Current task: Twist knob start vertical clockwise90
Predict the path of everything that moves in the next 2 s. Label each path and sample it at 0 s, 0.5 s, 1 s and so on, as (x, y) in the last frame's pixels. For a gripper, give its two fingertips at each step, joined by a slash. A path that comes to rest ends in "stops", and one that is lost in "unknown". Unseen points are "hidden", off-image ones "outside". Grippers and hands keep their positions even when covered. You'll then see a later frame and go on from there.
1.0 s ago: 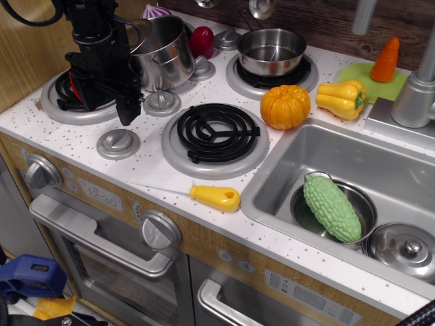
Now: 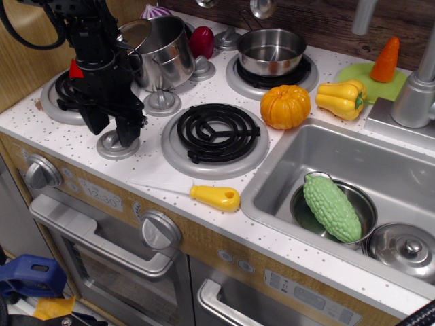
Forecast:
black robot gripper: (97, 134)/(126, 147) (103, 138)/(121, 146) (109, 141)/(117, 145) (113, 139)/(116, 146) (118, 140)/(113, 146)

